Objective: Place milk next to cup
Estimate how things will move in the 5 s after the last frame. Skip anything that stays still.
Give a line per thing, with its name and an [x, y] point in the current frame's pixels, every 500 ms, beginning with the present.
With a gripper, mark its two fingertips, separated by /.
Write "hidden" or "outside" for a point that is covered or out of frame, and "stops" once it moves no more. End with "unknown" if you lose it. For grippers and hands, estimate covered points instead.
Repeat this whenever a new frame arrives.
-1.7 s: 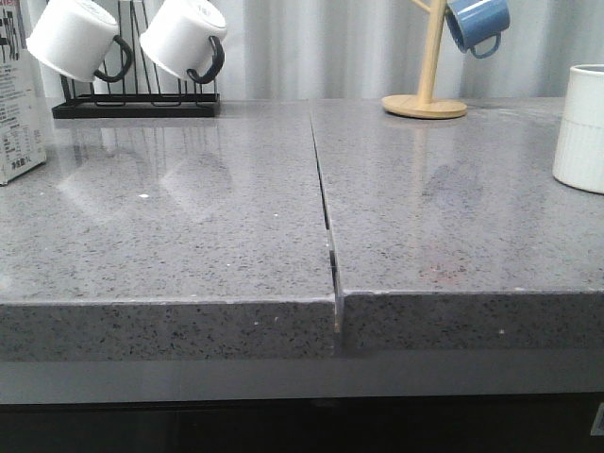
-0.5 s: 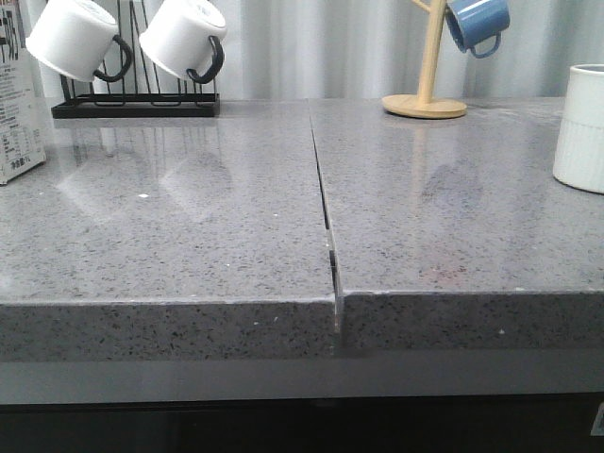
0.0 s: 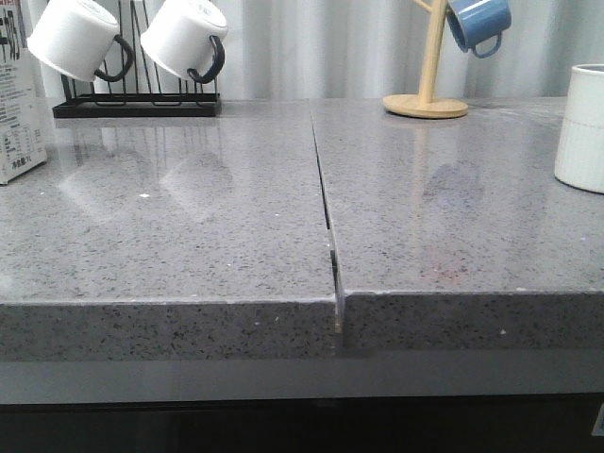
white HOME mug: [589, 128] [589, 128] [589, 128] [583, 118] [514, 78] [344, 127] [331, 134] stops
robot's right gripper: outside outside outside outside [584, 75]/[589, 75] [398, 126]/[402, 125] [378, 123]/[403, 122] [525, 85]/[528, 85] outside outside outside

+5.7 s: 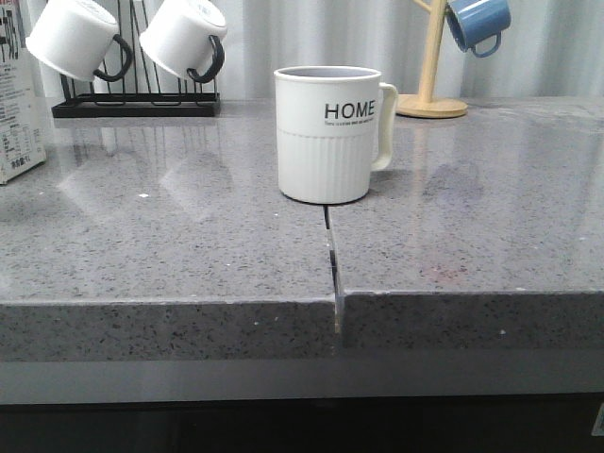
blue and white milk carton: [13, 94] [23, 78] [32, 62] [179, 66] [241, 87] stops
robot's left gripper: outside outside/[36, 80] [34, 38]/[84, 33] [207, 42]/[250, 35] [267, 72]/[312, 65] [245, 78]/[312, 66] [130, 14]/[147, 10] outside outside outside outside

